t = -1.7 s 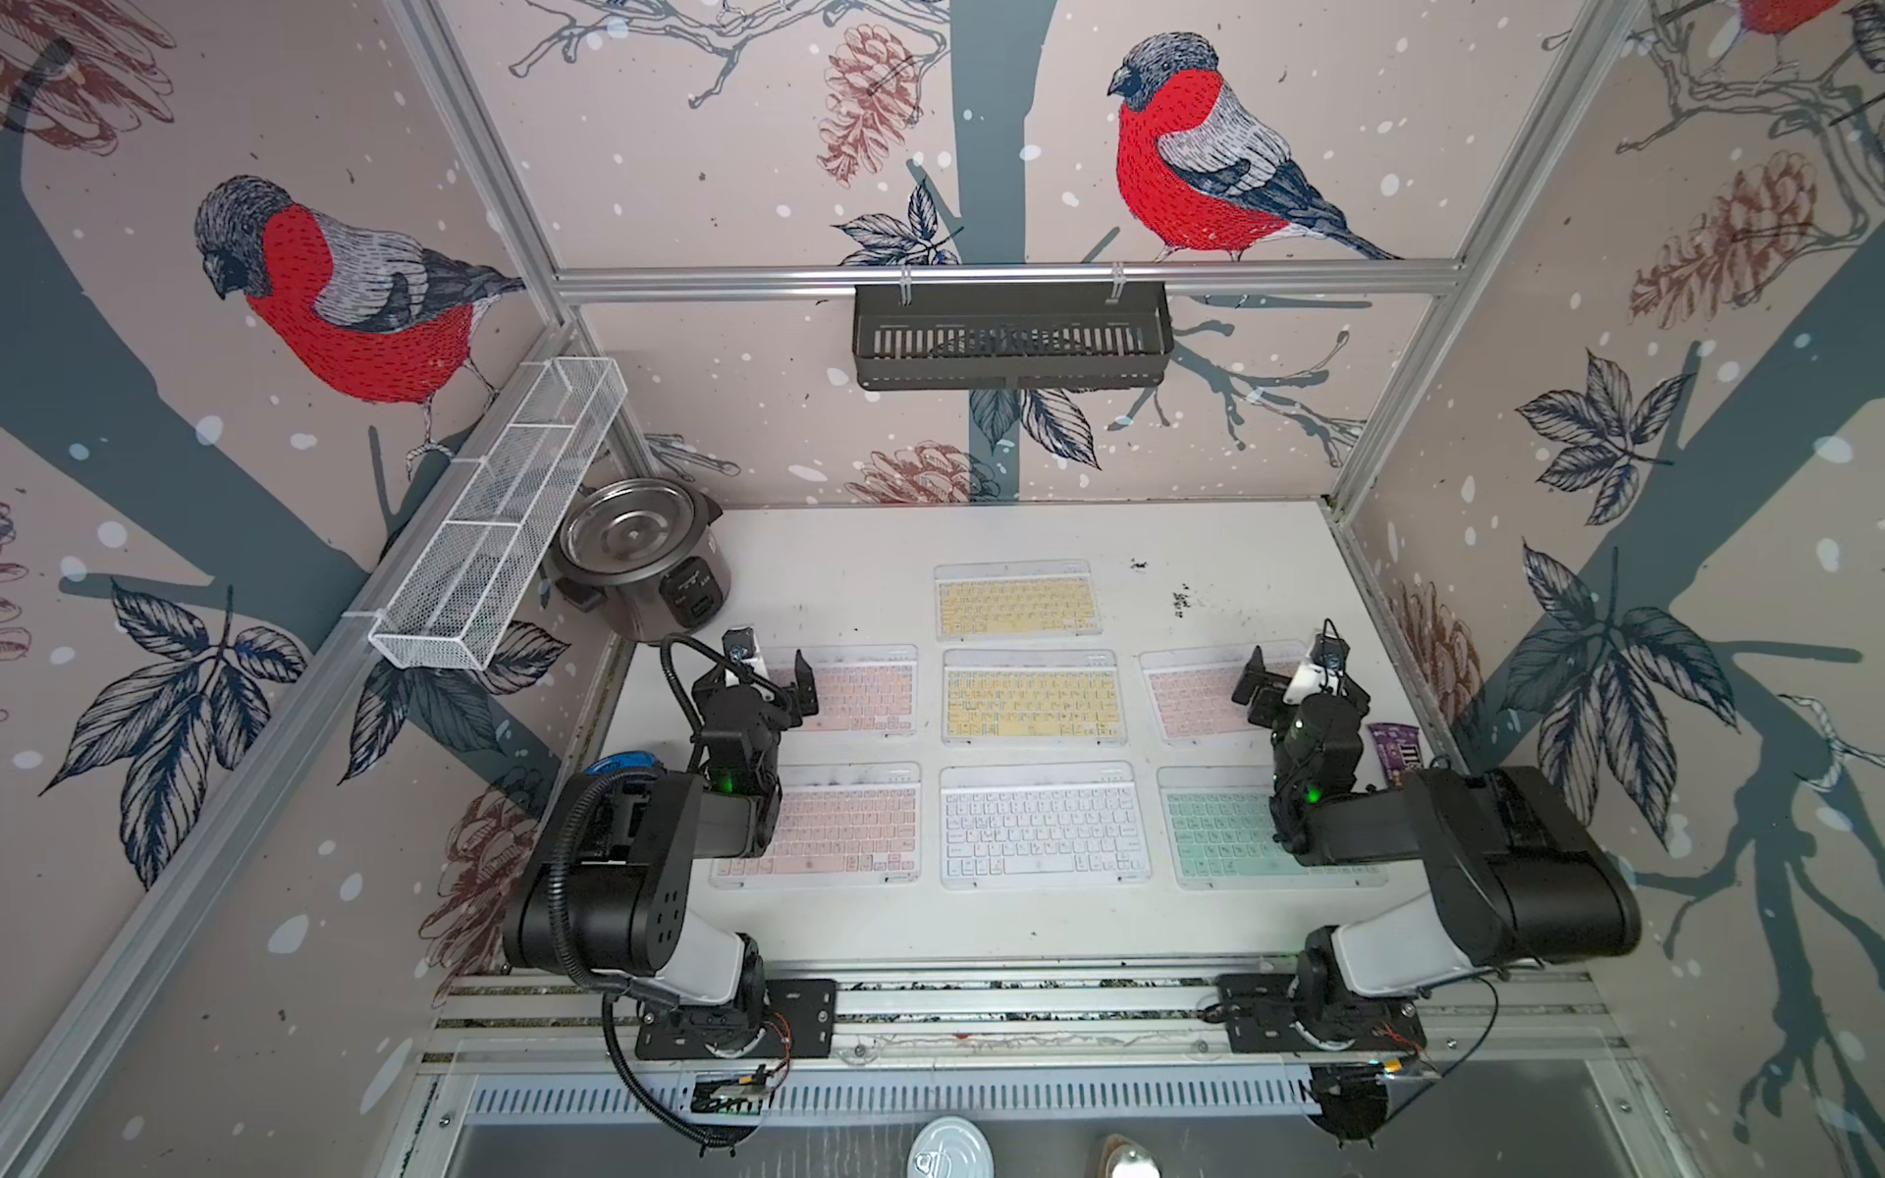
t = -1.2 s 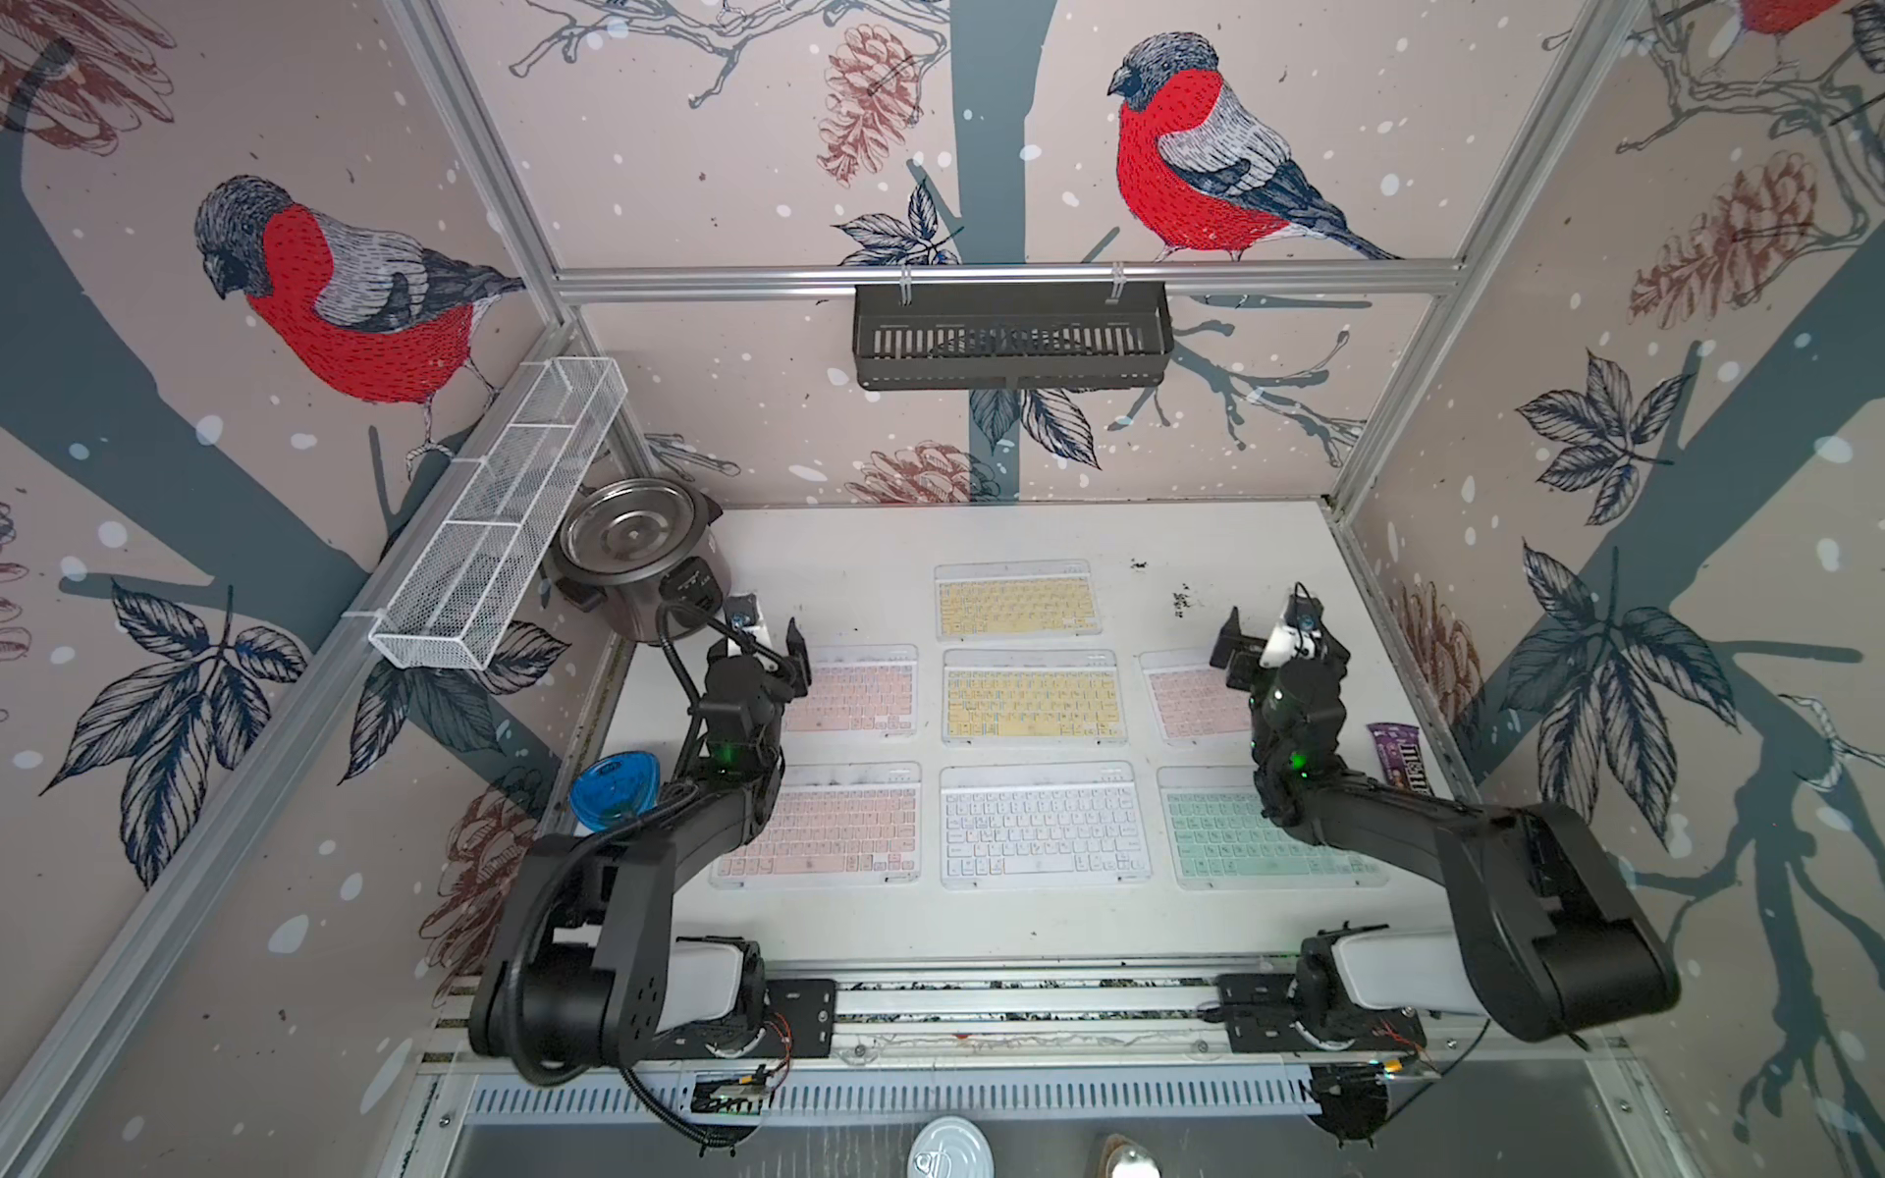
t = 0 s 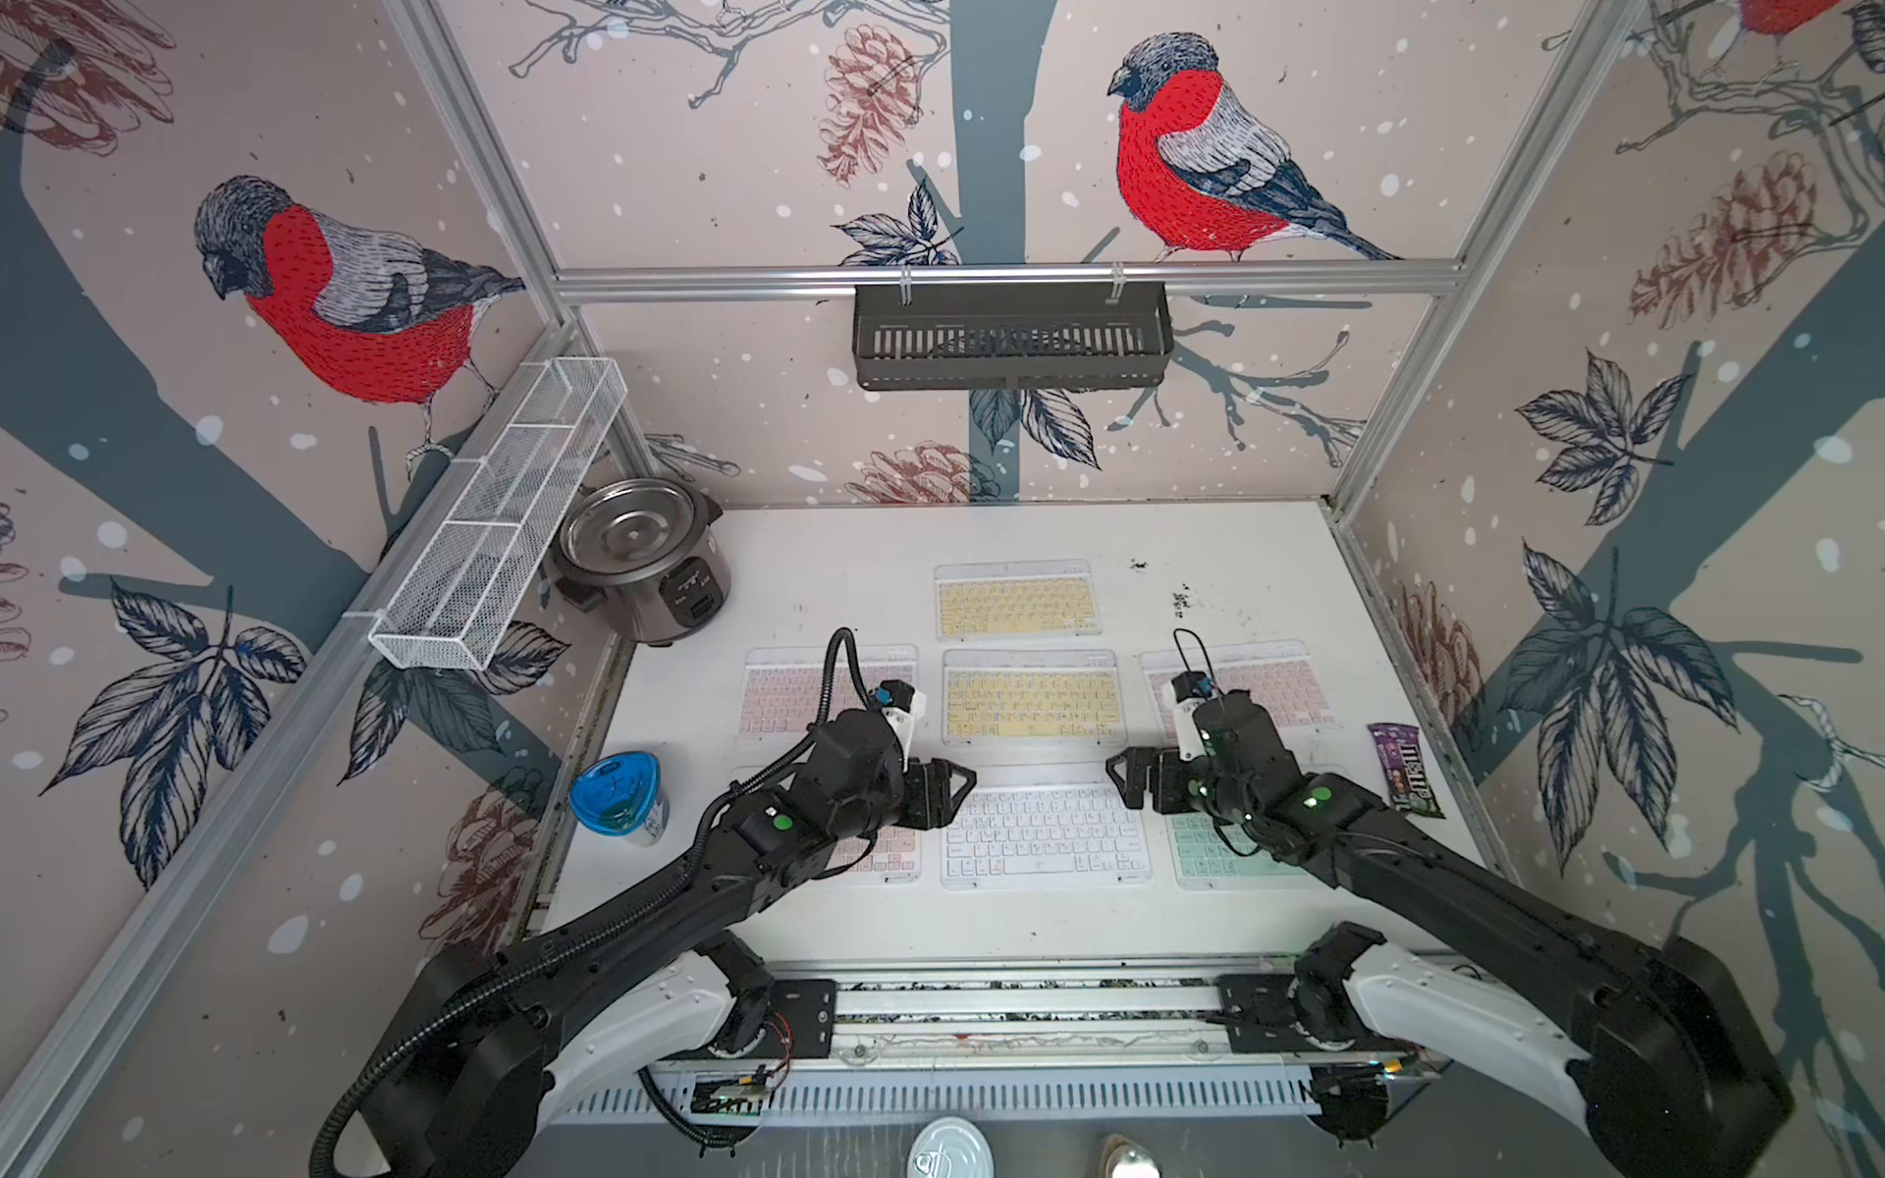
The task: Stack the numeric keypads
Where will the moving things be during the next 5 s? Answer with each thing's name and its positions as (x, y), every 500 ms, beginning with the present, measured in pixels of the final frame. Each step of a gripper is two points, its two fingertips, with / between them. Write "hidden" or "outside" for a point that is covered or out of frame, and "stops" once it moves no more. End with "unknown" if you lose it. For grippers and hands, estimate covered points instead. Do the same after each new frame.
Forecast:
robot's left gripper: (935, 773)/(972, 776) (929, 815)/(968, 814) (927, 833)/(966, 829) (941, 833)/(980, 830) stops
robot's right gripper: (1110, 764)/(1174, 762) (1100, 813)/(1163, 812) (1090, 821)/(1151, 819) (1087, 826)/(1147, 826) (1084, 826)/(1143, 827) (1083, 825)/(1142, 827) (1092, 814)/(1146, 823) (1097, 795)/(1142, 808) (1090, 800)/(1124, 807) (1098, 805)/(1122, 810) (1105, 809)/(1117, 810)

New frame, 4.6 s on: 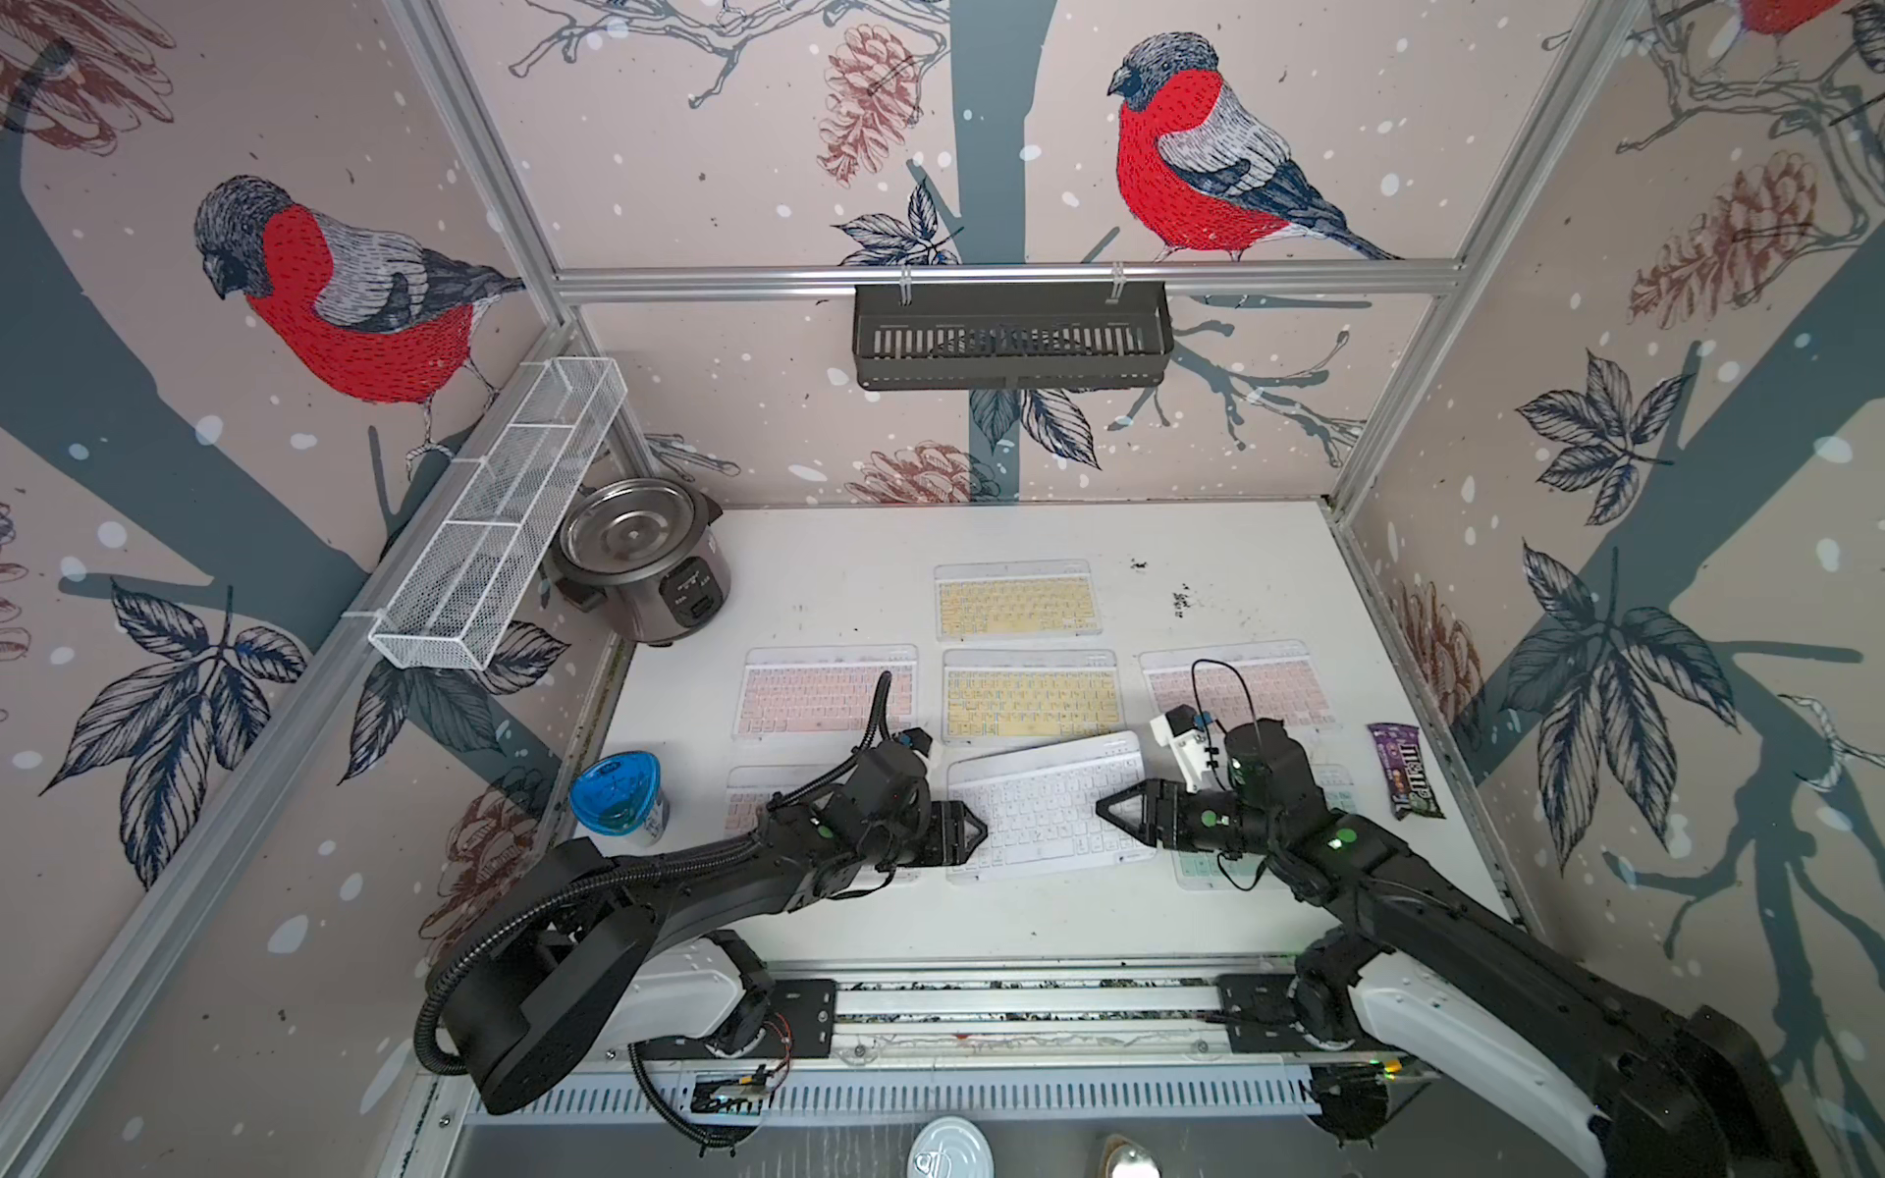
white keyboard: (1051, 804) (1051, 804) (1062, 780) (1073, 756) (1061, 703) (1042, 643) (1026, 594) (1019, 589) stops
robot's left gripper: (946, 836)/(983, 833) (944, 835)/(982, 832) (936, 836)/(974, 833) (931, 797)/(971, 791) (889, 742)/(931, 731) (870, 718)/(912, 705) (850, 685)/(890, 670) (858, 691)/(897, 677) stops
robot's right gripper: (1099, 806)/(1121, 810) (1107, 809)/(1116, 811) (1110, 804)/(1112, 805) (1133, 772)/(1134, 772) (1147, 699)/(1148, 699) (1116, 620)/(1117, 621) (1078, 589)/(1079, 591) (1075, 580)/(1077, 582) stops

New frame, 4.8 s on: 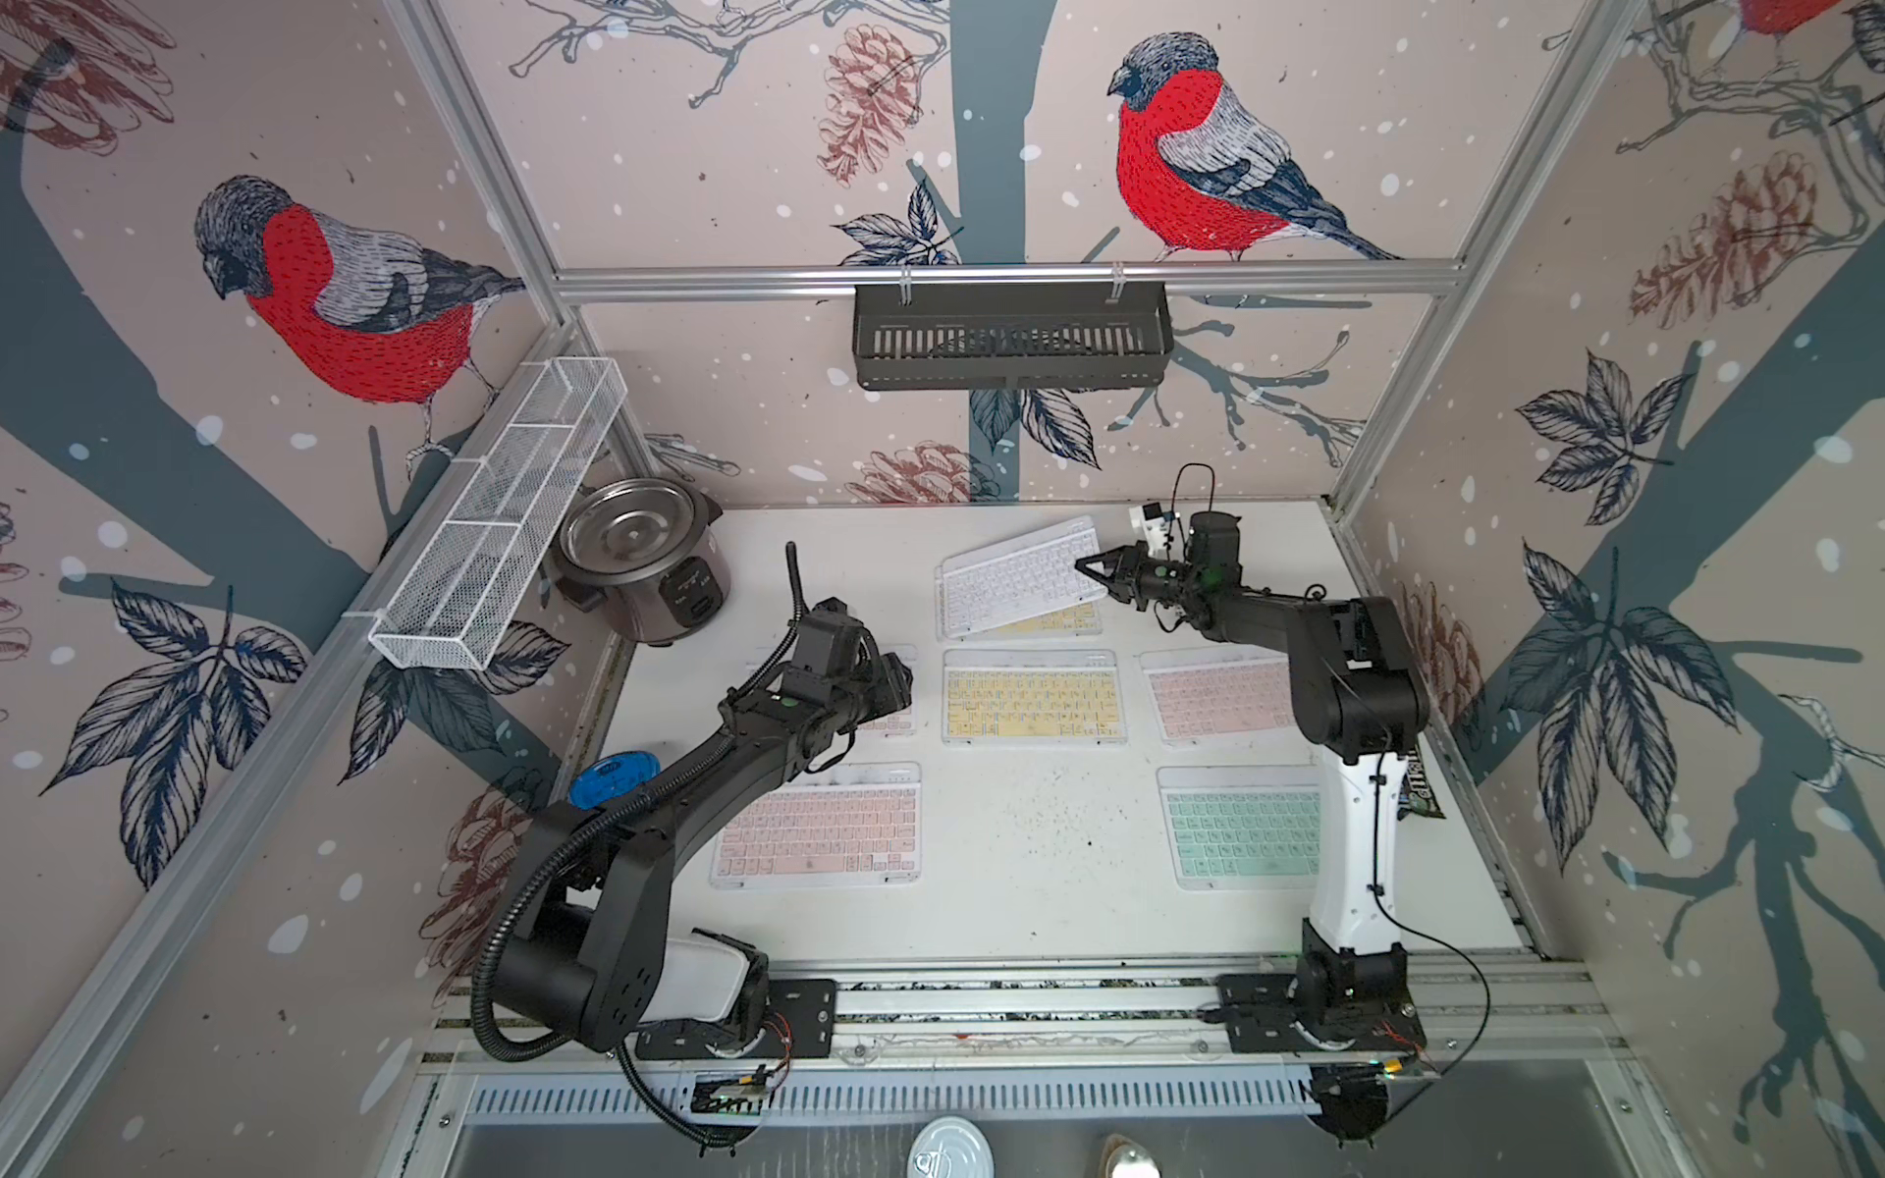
robot's left gripper: (871, 688)/(908, 674) (873, 689)/(910, 676) (873, 690)/(910, 677) (873, 692)/(910, 679) (873, 692)/(910, 679) (873, 693)/(910, 680) (880, 699)/(916, 687) (897, 713)/(933, 705) (916, 709)/(951, 701) (934, 700)/(968, 693) (940, 703)/(973, 696)
robot's right gripper: (1076, 563)/(1078, 567) (1072, 570)/(1077, 577) (1074, 568)/(1084, 581) (1077, 574)/(1091, 588) (1080, 574)/(1098, 590) (1085, 572)/(1105, 587) (1090, 576)/(1114, 588) (1101, 674)/(1133, 681) (1126, 696)/(1158, 707) (1110, 699)/(1144, 708) (1106, 699)/(1140, 707)

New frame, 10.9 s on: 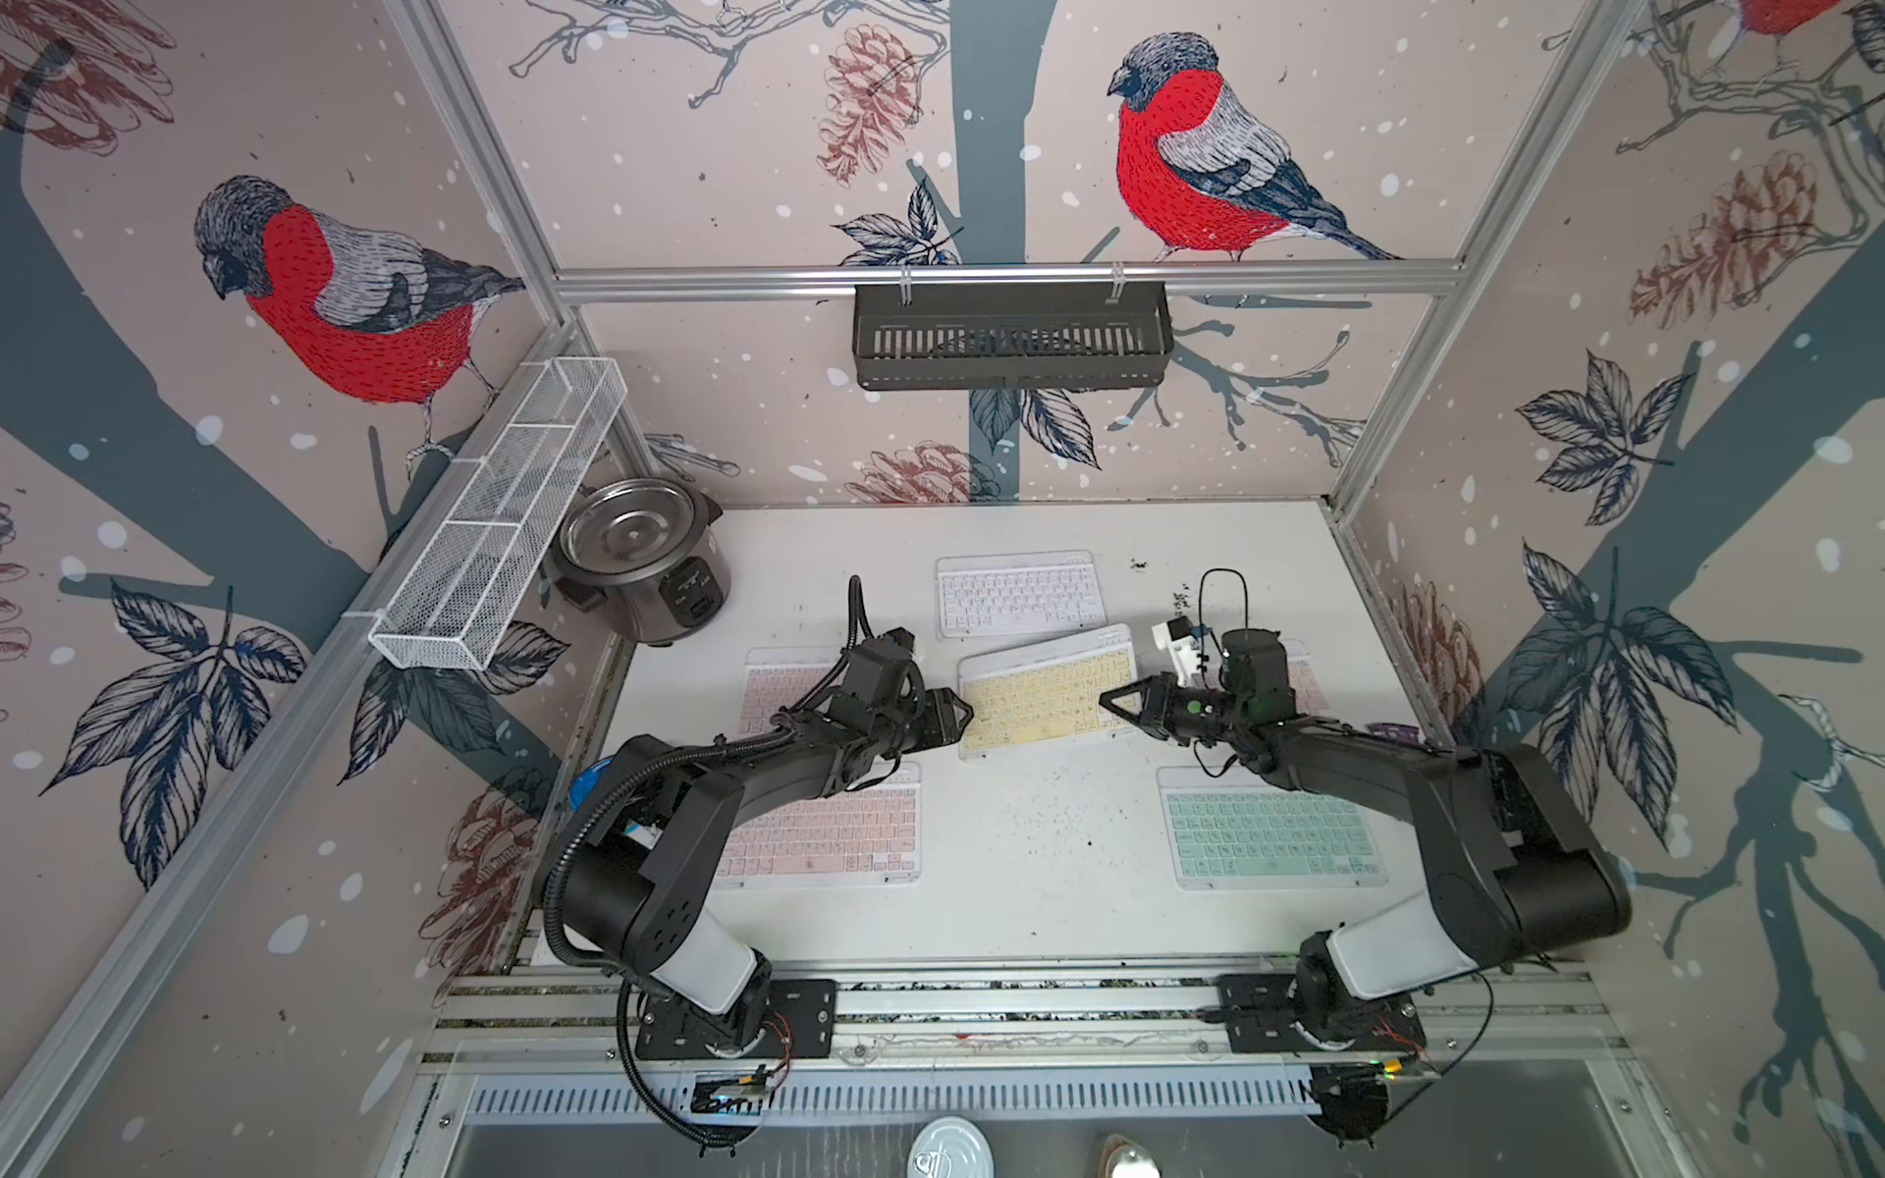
yellow keyboard: (1049, 689) (1049, 638) (1044, 592) (1029, 575) (1022, 573) stops
robot's right gripper: (1103, 698)/(1105, 700) (1115, 652)/(1116, 653) (1098, 596)/(1099, 598) (1077, 571)/(1078, 573) (1072, 577)/(1073, 578) (1072, 575)/(1075, 581) (1070, 570)/(1079, 583) (1068, 570)/(1082, 584) (1068, 572)/(1085, 585) stops

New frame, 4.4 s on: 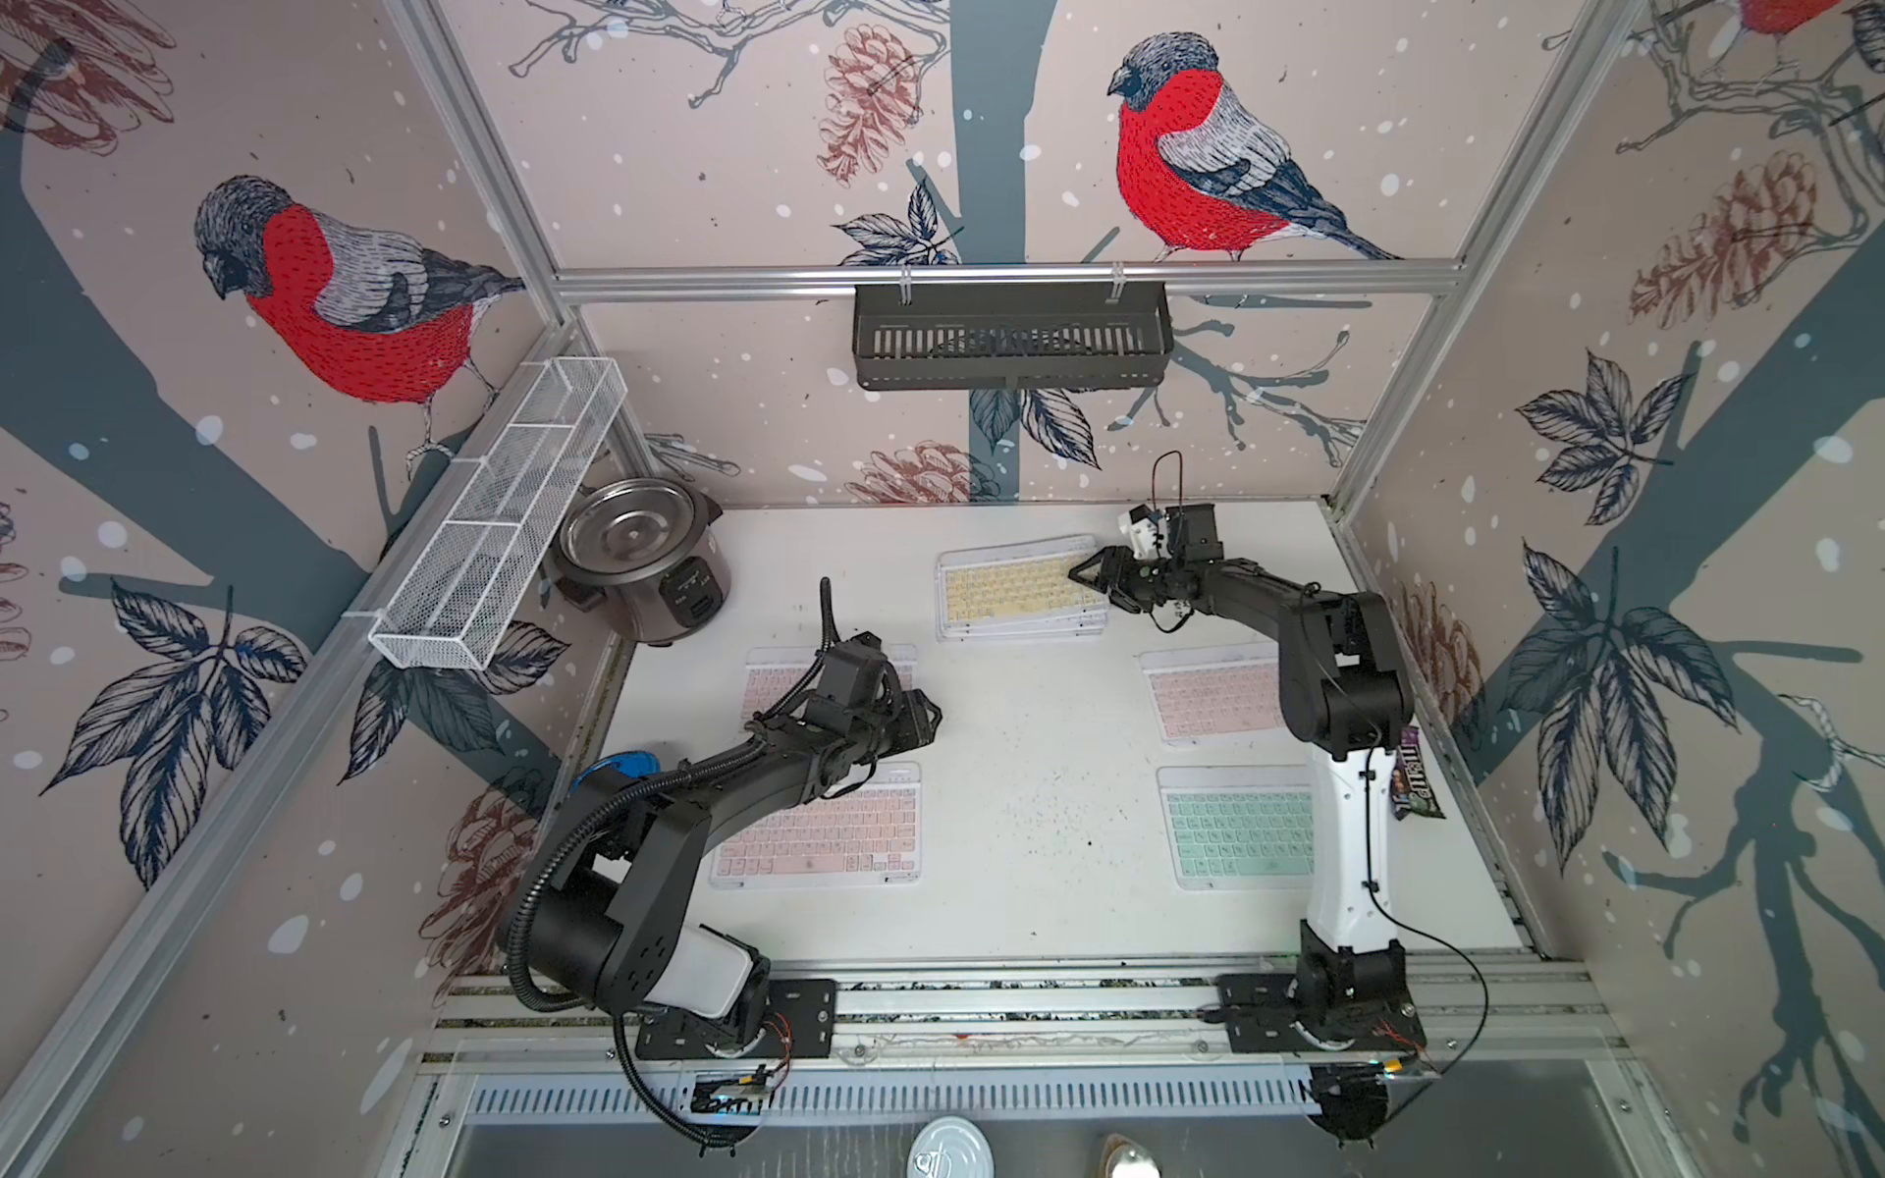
green keyboard: (1267, 825) (1267, 825) (1267, 825) (1267, 825) (1267, 825) (1268, 823) (1269, 820) (1240, 806) (1166, 792) (1078, 786) (1049, 775)
robot's right gripper: (1070, 574)/(1089, 587) (1078, 575)/(1097, 589) (1089, 570)/(1109, 584) (1108, 572)/(1130, 586) (1118, 689)/(1155, 697) (1170, 758)/(1219, 777) (1181, 770)/(1231, 792) (1148, 763)/(1198, 779) (1080, 754)/(1127, 767) (993, 746)/(1037, 756) (963, 714)/(1004, 724)

